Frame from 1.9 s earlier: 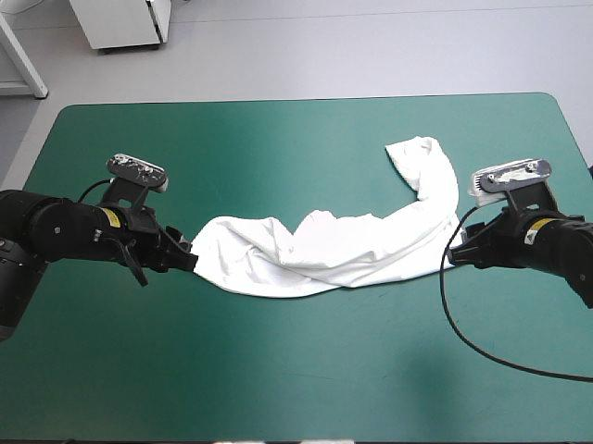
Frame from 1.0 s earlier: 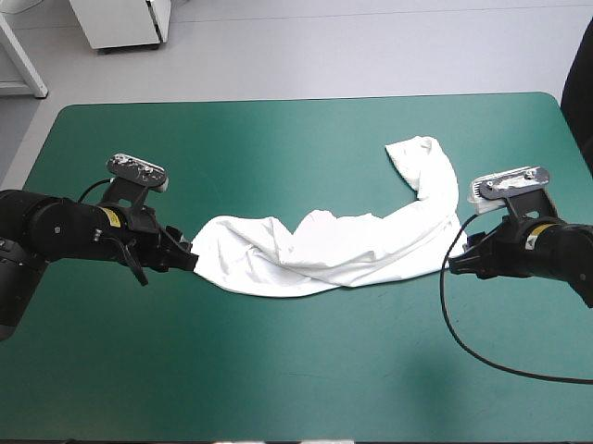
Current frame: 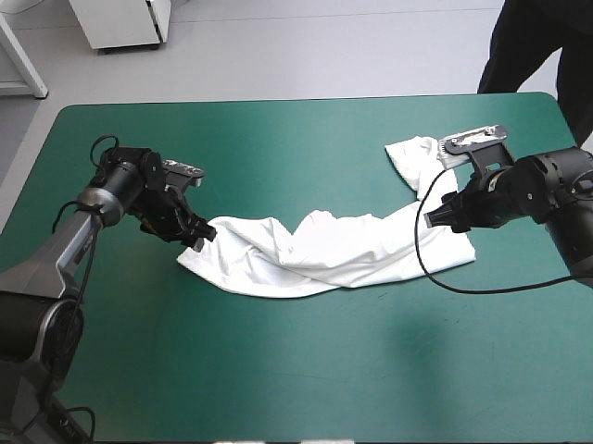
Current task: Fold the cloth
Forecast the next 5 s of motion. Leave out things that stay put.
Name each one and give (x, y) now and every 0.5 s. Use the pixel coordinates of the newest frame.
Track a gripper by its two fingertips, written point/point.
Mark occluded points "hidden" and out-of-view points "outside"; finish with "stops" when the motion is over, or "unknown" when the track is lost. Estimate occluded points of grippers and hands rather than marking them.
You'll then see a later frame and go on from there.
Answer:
white T-shirt: (340, 243) (341, 243) (341, 243) (342, 243) (340, 243) (338, 243) (358, 209) (330, 248) (333, 267) stops
left gripper: (198, 251)/(165, 240) (203, 252)/(179, 243) (207, 253)/(192, 247) (211, 253)/(206, 250) (206, 235)/(202, 229) (201, 217)/(198, 209) (101, 166)/(106, 148) (22, 165)/(25, 146) (94, 111)/(96, 94) (189, 147)/(187, 140) (216, 163)/(209, 158)
right gripper: (458, 232)/(448, 202) (458, 238)/(462, 217) (458, 245)/(476, 233) (459, 250)/(489, 248) (454, 231)/(472, 227) (450, 211)/(455, 206) (499, 129)/(499, 117) (575, 111)/(576, 93) (501, 118)/(501, 105) (434, 158)/(439, 152) (420, 175)/(430, 173)

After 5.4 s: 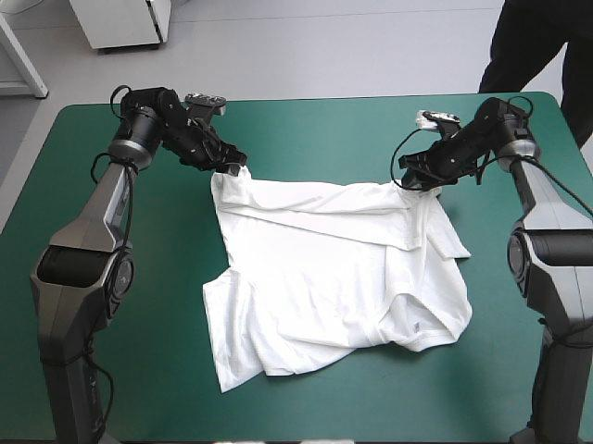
white T-shirt: (330, 271) (330, 271) (330, 271) (330, 271) (330, 271) (330, 271) (329, 272) (309, 253) (286, 230) (293, 235) (304, 246)
left gripper: (235, 175)/(222, 172) (224, 199)/(210, 188) (211, 293)/(183, 280) (216, 293)/(199, 283) (220, 293)/(214, 287) (223, 294)/(217, 290) (225, 290)/(219, 287) (141, 226)/(137, 216) (40, 149)/(36, 132) (88, 144)/(84, 130) (160, 150)/(155, 141)
right gripper: (410, 188)/(426, 190) (429, 173)/(457, 175) (453, 216)/(473, 214) (466, 264)/(483, 259) (470, 303)/(493, 296) (449, 310)/(476, 306) (444, 309)/(453, 306) (500, 226)/(505, 216) (569, 125)/(573, 107) (526, 113)/(530, 99) (467, 114)/(471, 106)

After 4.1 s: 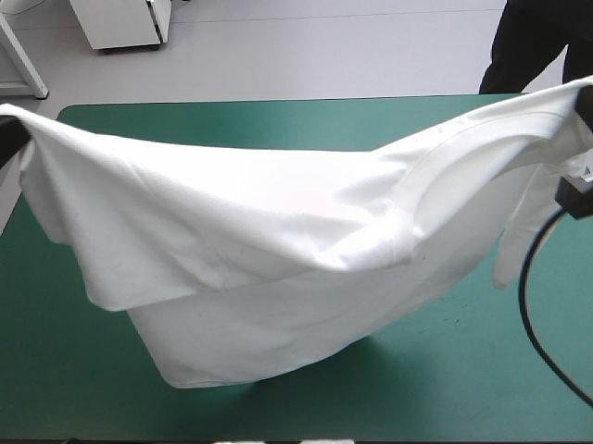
white T-shirt: (283, 227) (294, 237) (306, 247) (312, 257) stops
left gripper: (26, 139)/(22, 120) (98, 145)/(93, 132) (170, 151)/(165, 143) (223, 158)/(217, 153) (234, 166)/(226, 164) (226, 167)/(216, 160) (200, 224)/(179, 213) (184, 272)/(156, 260) (178, 290)/(150, 278) (172, 290)/(161, 282) (175, 289)/(169, 283)
right gripper: (578, 111)/(582, 92) (518, 113)/(522, 100) (458, 115)/(463, 107) (415, 132)/(421, 128) (410, 148)/(421, 146) (427, 140)/(450, 141) (431, 218)/(456, 218) (422, 291)/(447, 286) (415, 324)/(441, 316) (413, 330)/(440, 322) (411, 336)/(439, 330)

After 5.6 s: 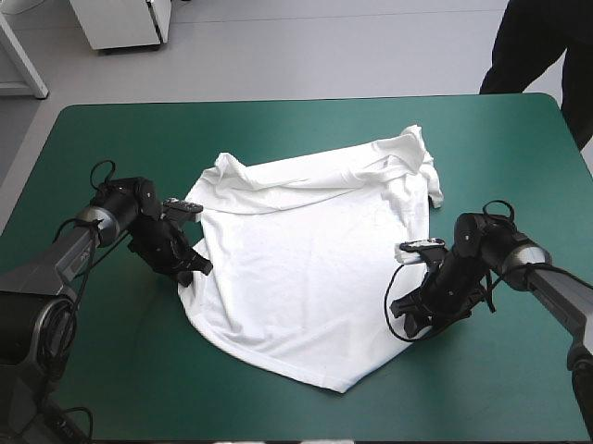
white T-shirt: (313, 260) (314, 259) (308, 233) (305, 201) (319, 201) (318, 123) (334, 31) (339, 95) (339, 116) (339, 137) (333, 170)
left gripper: (186, 286)/(180, 281) (188, 288)/(181, 283) (178, 255)/(175, 248) (111, 171)/(112, 159) (2, 94)/(2, 80) outside outside (232, 56)/(233, 46) (233, 114)/(232, 106) (234, 172)/(231, 166) (220, 250)/(214, 246)
right gripper: (411, 336)/(434, 333) (423, 333)/(434, 332) (426, 270)/(432, 265) (432, 180)/(436, 170) outside outside outside (427, 74)/(431, 68) (427, 121)/(432, 116) (427, 168)/(432, 163) (448, 225)/(454, 221)

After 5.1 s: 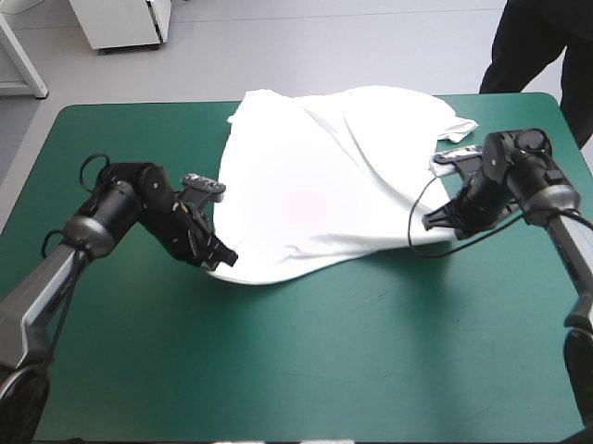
white T-shirt: (330, 180) (341, 230) (345, 254) (345, 266) stops
left gripper: (212, 270)/(206, 265) (192, 330)/(188, 319) (187, 368)/(183, 356) (188, 398)/(184, 388) (180, 368)/(191, 334) (203, 274)/(206, 246) (226, 227)/(205, 213) (233, 233)/(203, 223) (235, 233)/(229, 229) stops
right gripper: (459, 238)/(464, 234) (494, 295)/(499, 290) (501, 348)/(506, 343) (500, 369)/(505, 364) (476, 328)/(467, 295) (459, 261)/(458, 235) (449, 248)/(477, 237) (456, 246)/(498, 246) (458, 232)/(498, 235) (458, 242)/(490, 246) (455, 235)/(473, 236)

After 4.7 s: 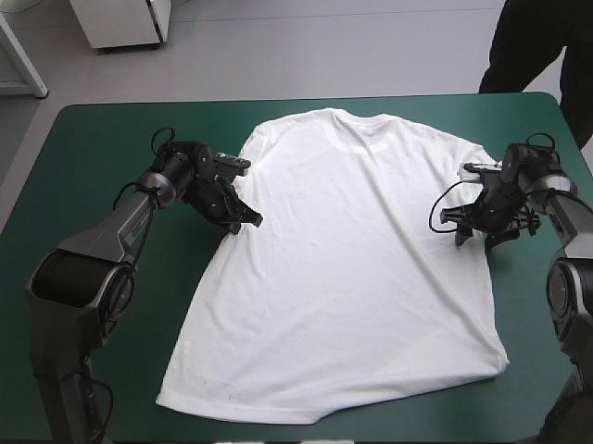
white T-shirt: (344, 270) (341, 270) (329, 239) (317, 191) (321, 156) (312, 113) (317, 92) (323, 173) (314, 201) (311, 232) (313, 239)
left gripper: (235, 233)/(229, 229) (232, 226)/(225, 223) (200, 182)/(197, 174) (154, 122)/(155, 110) (131, 84)/(133, 71) (155, 30)/(156, 19) (177, 39)/(176, 32) (197, 158)/(193, 152) (188, 239)/(181, 234) (185, 297)/(175, 291) (184, 294)/(171, 279)
right gripper: (459, 245)/(487, 250) (453, 229)/(465, 228) (466, 179)/(471, 174) (488, 109)/(491, 101) (493, 49)/(496, 37) (471, 15)/(474, 5) outside (440, 145)/(445, 141) (439, 227)/(444, 223) (439, 279)/(452, 279) (445, 279)/(466, 272)

